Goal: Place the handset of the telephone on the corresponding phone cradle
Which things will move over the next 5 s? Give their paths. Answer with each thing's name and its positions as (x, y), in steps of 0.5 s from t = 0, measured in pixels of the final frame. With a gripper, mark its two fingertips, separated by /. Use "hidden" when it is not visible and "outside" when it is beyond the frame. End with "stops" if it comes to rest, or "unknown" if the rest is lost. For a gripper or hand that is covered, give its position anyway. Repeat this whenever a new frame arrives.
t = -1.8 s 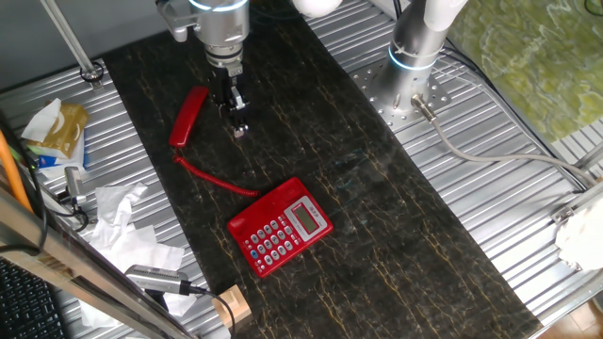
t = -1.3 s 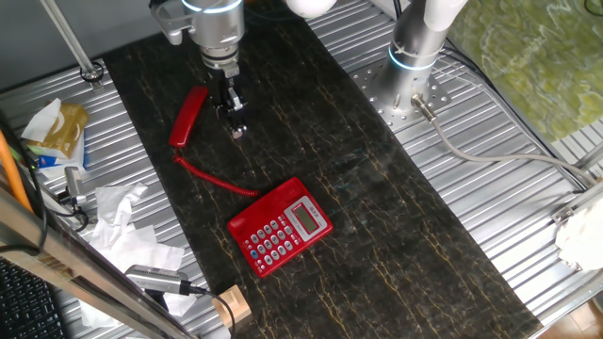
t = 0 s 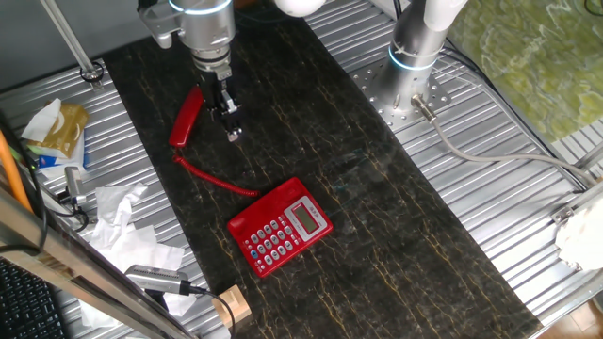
gripper: (231, 137)/(218, 122) (229, 140)/(216, 124) (229, 142)/(216, 126) (226, 145)/(214, 128) (226, 145)/(212, 127) (222, 145)/(207, 128) (220, 147)/(206, 131) (220, 136)/(205, 121) (220, 124)/(206, 109) (219, 113)/(204, 100) (218, 108)/(203, 95)

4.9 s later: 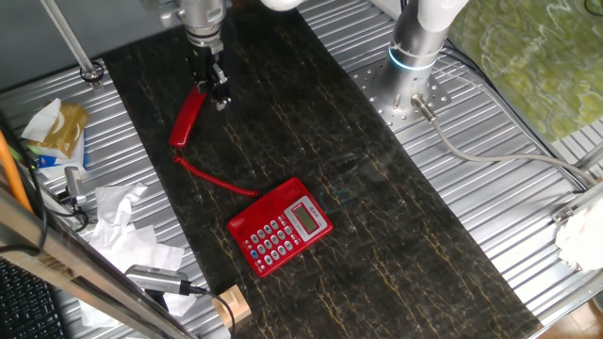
gripper: (218, 108)/(203, 95) (218, 106)/(203, 93) (218, 106)/(203, 94) (218, 107)/(203, 94) (219, 108)/(203, 90) (216, 108)/(206, 92) (217, 108)/(205, 92) (216, 107)/(205, 91) (206, 102)/(196, 87) (191, 102)/(180, 88) (182, 108)/(171, 94)

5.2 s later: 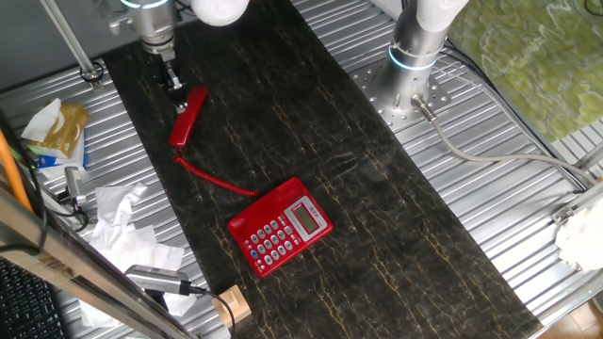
gripper: (180, 111)/(169, 97) (179, 115)/(169, 100) (179, 116)/(168, 102) (181, 116)/(165, 101) (187, 115)/(162, 100) (187, 116)/(163, 104) (188, 117)/(165, 104) (191, 117)/(169, 103) (196, 121)/(175, 107) (195, 122)/(178, 111) (194, 122)/(178, 112)

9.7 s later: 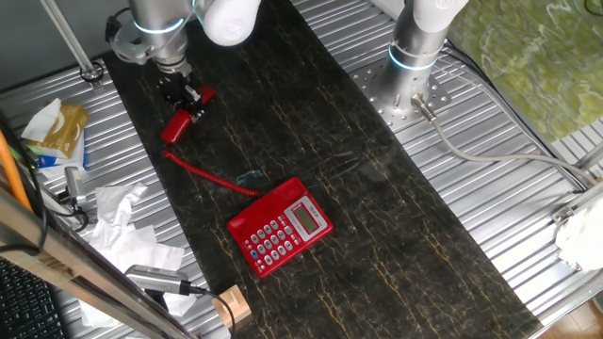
red telephone handset: (187, 114) (179, 109) (173, 105) (171, 104) (174, 108) (181, 117) (191, 124) stops
gripper: (193, 122)/(181, 116) (188, 119)/(175, 113) (179, 116)/(168, 107) (174, 114)/(165, 103) (174, 118)/(168, 106) (179, 126)/(173, 113) (191, 138)/(185, 124) (196, 139)/(190, 126) stops

